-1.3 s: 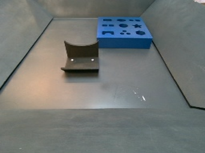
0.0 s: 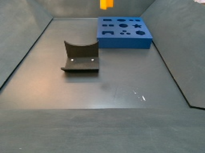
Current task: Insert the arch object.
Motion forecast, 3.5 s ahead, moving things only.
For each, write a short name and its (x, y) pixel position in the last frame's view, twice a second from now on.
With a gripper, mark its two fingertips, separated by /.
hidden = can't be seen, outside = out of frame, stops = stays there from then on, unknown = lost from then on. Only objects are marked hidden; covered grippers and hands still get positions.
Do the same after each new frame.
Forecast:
orange arch peg: (106, 2) (106, 4) (106, 6) (106, 13) (107, 19) (108, 22) (110, 26) (110, 28)
robot gripper: outside outside (106, 2)/(106, 0) (107, 9)/(107, 7) (107, 16)/(107, 14) (109, 20)/(108, 17) (110, 23)/(109, 20) (111, 25)/(110, 22)

